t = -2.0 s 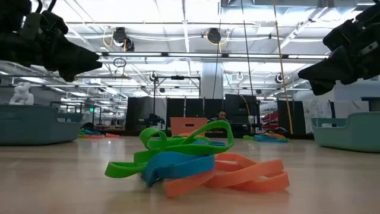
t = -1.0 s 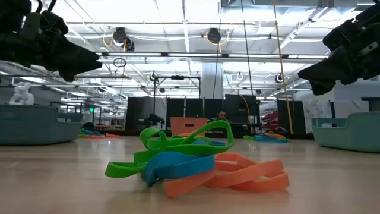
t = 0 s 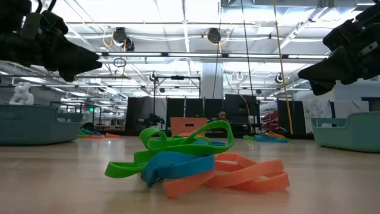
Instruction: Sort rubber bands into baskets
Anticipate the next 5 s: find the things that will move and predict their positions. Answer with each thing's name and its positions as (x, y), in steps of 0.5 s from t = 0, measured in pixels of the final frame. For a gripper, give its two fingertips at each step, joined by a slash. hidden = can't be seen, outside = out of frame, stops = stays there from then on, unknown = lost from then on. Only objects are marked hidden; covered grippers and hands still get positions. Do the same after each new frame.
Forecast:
robot's left gripper: (102, 66)/(99, 58) (102, 66)/(99, 58) (103, 65)/(99, 60) (104, 41)/(99, 27) (103, 56)/(98, 42) (106, 47)/(95, 31) (148, 104)/(142, 102) (169, 127)/(163, 129) (164, 145)/(157, 147) (164, 145)/(160, 147) (159, 123)/(159, 123)
robot's right gripper: (300, 75)/(299, 76) (300, 75)/(299, 76) (292, 70)/(291, 71) (289, 34)/(289, 35) (277, 31)/(277, 32) (239, 16)/(238, 17) (230, 58)/(229, 58) (216, 87)/(216, 87) (212, 88)/(212, 88) stops

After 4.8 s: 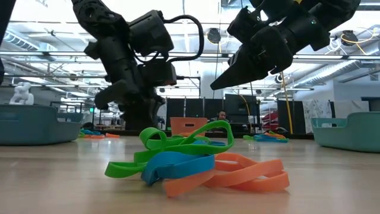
blue rubber band: hidden (153, 101) (84, 89) hidden hidden hidden (58, 116) hidden hidden hidden hidden
robot's left gripper: (156, 144)/(156, 144) (145, 101)/(145, 101) (86, 83)/(86, 83) (47, 104)/(47, 104) (47, 111)/(47, 111) (44, 111)/(44, 111) (50, 106)/(48, 106) (73, 100)/(70, 100) (92, 106)/(95, 107) (88, 128)/(90, 130) (92, 133)/(94, 135)
robot's right gripper: (211, 87)/(211, 87) (210, 85)/(210, 85) (208, 82)/(208, 82) (199, 65)/(199, 65) (198, 66)/(198, 66) (198, 66)/(198, 66) (198, 67)/(198, 67) (199, 69)/(199, 69) (198, 68)/(198, 68) (199, 71)/(199, 71) (200, 72)/(200, 72)

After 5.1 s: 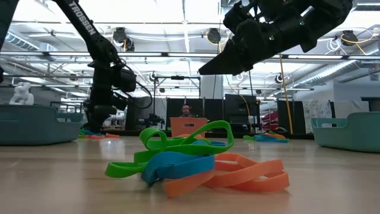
blue rubber band: (90, 133) (90, 133) (95, 128) (89, 97) (65, 86) (50, 89) (57, 102) hidden hidden hidden hidden
robot's left gripper: (92, 133)/(95, 135) (94, 134)/(94, 134) (99, 116)/(99, 116) (91, 90)/(91, 90) (66, 85)/(66, 85) (49, 86)/(49, 86) (55, 100)/(55, 100) (53, 97)/(51, 100) (47, 93)/(43, 93) (30, 47)/(12, 25) outside
robot's right gripper: (200, 72)/(200, 72) (200, 72)/(200, 72) (200, 72)/(200, 72) (200, 72)/(200, 72) (199, 71)/(199, 71) (200, 72)/(200, 73) (212, 73)/(212, 73) (224, 71)/(223, 71) (223, 70)/(223, 70) (218, 63)/(218, 64) (214, 42)/(214, 43)

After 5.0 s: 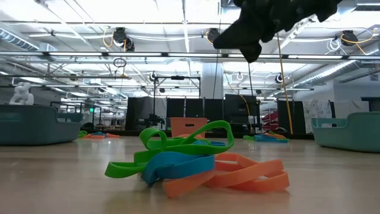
blue rubber band: hidden hidden hidden hidden hidden (13, 77) (32, 83) hidden hidden hidden hidden
robot's left gripper: outside outside outside outside outside outside (57, 83)/(57, 83) (55, 102)/(55, 102) (60, 102)/(60, 103) (116, 66)/(116, 65) (165, 17)/(162, 11)
robot's right gripper: (214, 42)/(214, 43) (212, 12)/(212, 14) (212, 12)/(212, 14) (212, 12)/(211, 13) (211, 11)/(211, 13) (214, 19)/(214, 21) (219, 37)/(218, 38) (223, 57)/(223, 58) (224, 59)/(224, 59) (237, 59)/(236, 60) (356, 88)/(356, 90)

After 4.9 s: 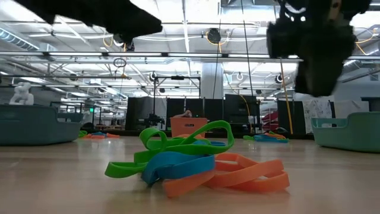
blue rubber band: hidden hidden hidden hidden hidden hidden hidden (353, 55) (296, 53) (238, 51) (205, 51)
robot's left gripper: (163, 26)/(161, 21) (163, 6)/outside (161, 12)/(156, 5) (161, 12)/(156, 6) (161, 13)/(156, 6) (161, 13)/(156, 7) (162, 16)/(157, 10) (170, 11)/(163, 4) (198, 29)/(193, 22) (205, 46)/(201, 40) (204, 48)/(202, 44)
robot's right gripper: (322, 94)/(322, 96) outside outside outside outside outside outside (293, 38)/(293, 38) (218, 27)/(218, 27) (208, 39)/(208, 39) (208, 39)/(208, 39)

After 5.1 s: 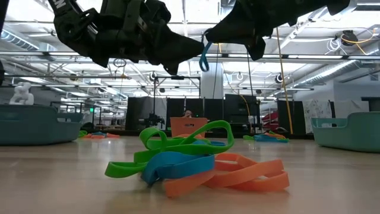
blue rubber band: (205, 51) (204, 55) (154, 67) (102, 92) (59, 113) hidden hidden hidden hidden hidden hidden
robot's left gripper: (204, 49)/(203, 47) (202, 49)/(202, 49) (150, 67)/(150, 67) (55, 105)/(55, 105) (47, 109)/(48, 109) (50, 107)/(51, 106) (142, 56)/(141, 53) (148, 44)/(146, 40) (148, 39)/(145, 36) (148, 39)/(146, 36) (147, 43)/(145, 39)
robot's right gripper: (208, 39)/(208, 39) (206, 37)/(208, 44) (204, 40)/(208, 48) (212, 55)/(213, 59) (212, 55)/(213, 59) (219, 60)/(220, 62) (252, 108)/(258, 107) (270, 133)/(276, 130) (279, 144)/(286, 142) (280, 144)/(286, 144) (280, 139)/(280, 139)

